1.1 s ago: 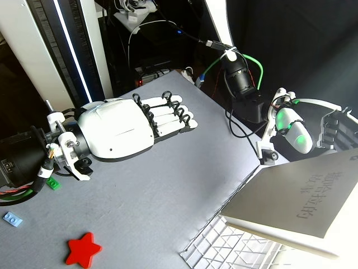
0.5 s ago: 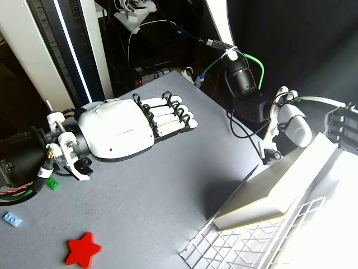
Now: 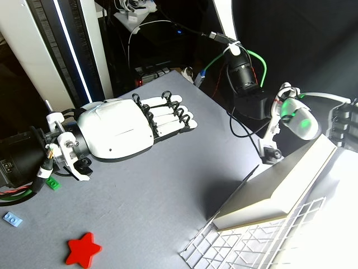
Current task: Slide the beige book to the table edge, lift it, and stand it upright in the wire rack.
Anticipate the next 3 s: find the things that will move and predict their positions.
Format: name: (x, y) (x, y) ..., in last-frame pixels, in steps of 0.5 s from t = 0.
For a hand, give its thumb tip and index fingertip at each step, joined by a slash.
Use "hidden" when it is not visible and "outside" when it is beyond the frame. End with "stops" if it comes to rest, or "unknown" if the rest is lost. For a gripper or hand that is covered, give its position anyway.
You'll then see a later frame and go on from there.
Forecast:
left robot hand: (131, 106)/(181, 99) (129, 103)/(181, 98) (126, 100)/(178, 100) (128, 102)/(169, 106) (131, 104)/(158, 112) (133, 106)/(147, 118) (134, 106)/(148, 119)
right robot hand: (314, 138)/(357, 144) (323, 99)/(357, 127) (310, 98)/(345, 129) (278, 96)/(307, 119) (242, 91)/(262, 106) (206, 87)/(217, 93) (194, 87)/(203, 95)

